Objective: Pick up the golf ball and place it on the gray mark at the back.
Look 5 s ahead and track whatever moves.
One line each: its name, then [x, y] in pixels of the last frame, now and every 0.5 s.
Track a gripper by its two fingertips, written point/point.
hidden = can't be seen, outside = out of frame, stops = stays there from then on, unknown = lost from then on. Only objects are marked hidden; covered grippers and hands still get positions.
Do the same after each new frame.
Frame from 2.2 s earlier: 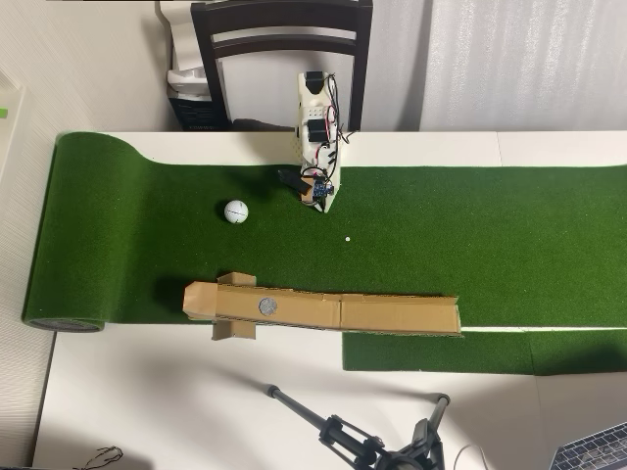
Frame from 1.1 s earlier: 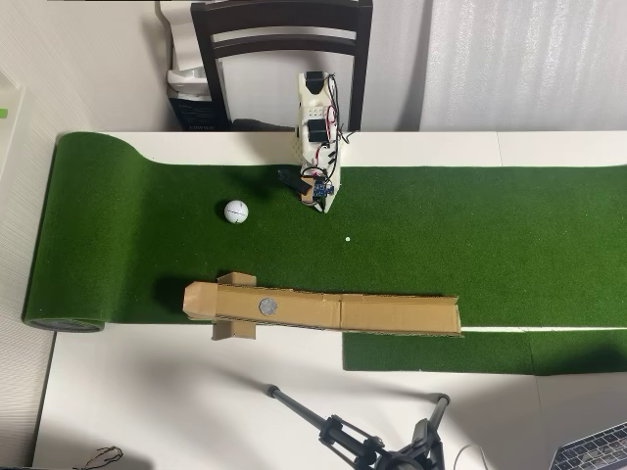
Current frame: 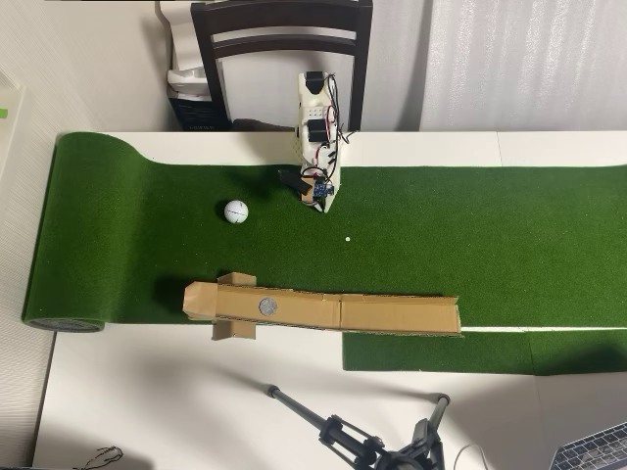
gripper: [321, 218]/[321, 218] [321, 218]/[321, 218] [319, 218]/[325, 207] [317, 216]/[322, 202] [294, 220]/[298, 198] [261, 214]/[267, 193] [238, 214]/[245, 192] [227, 199]/[239, 178] [232, 204]/[247, 183] [240, 217]/[255, 191] [239, 222]/[254, 197]

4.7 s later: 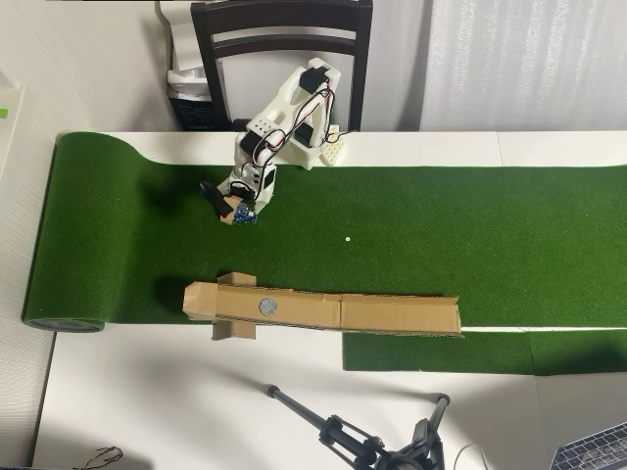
white golf ball: hidden hidden hidden hidden hidden hidden hidden hidden [224, 238] [234, 253] [249, 282]
gripper: [240, 221]/[255, 196] [242, 223]/[254, 197] [247, 222]/[259, 193] [239, 223]/[252, 195] [239, 223]/[252, 195] [244, 225]/[256, 196] [244, 226]/[255, 200] [244, 226]/[252, 208] [229, 244]/[236, 226] [234, 270]/[236, 254] [250, 299]/[252, 283]

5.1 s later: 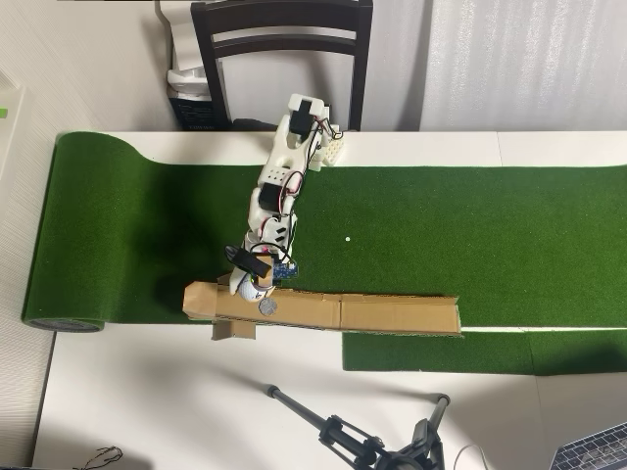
white golf ball: [253, 288] [267, 298] [273, 302] [278, 304] [324, 307] [380, 310] [436, 313] [551, 322] [625, 315] hidden hidden
gripper: [254, 305]/[255, 289] [272, 312]/[272, 297] [281, 320]/[281, 302] [283, 322]/[282, 304] [286, 322]/[284, 305] [286, 320]/[284, 293] [285, 319]/[283, 290] [279, 291]/[279, 262] [287, 216]/[282, 202] [298, 188]/[291, 188] [307, 209]/[299, 201]

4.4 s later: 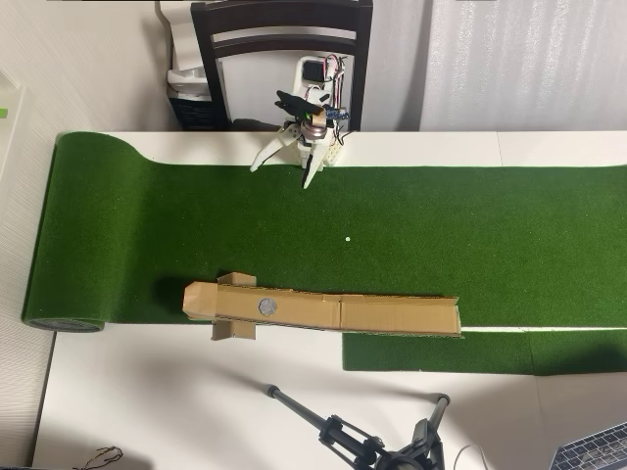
gripper: [297, 188]/[290, 186] [301, 204]/[295, 198] [320, 222]/[315, 205] [321, 219]/[317, 203] [320, 217]/[320, 217] stops

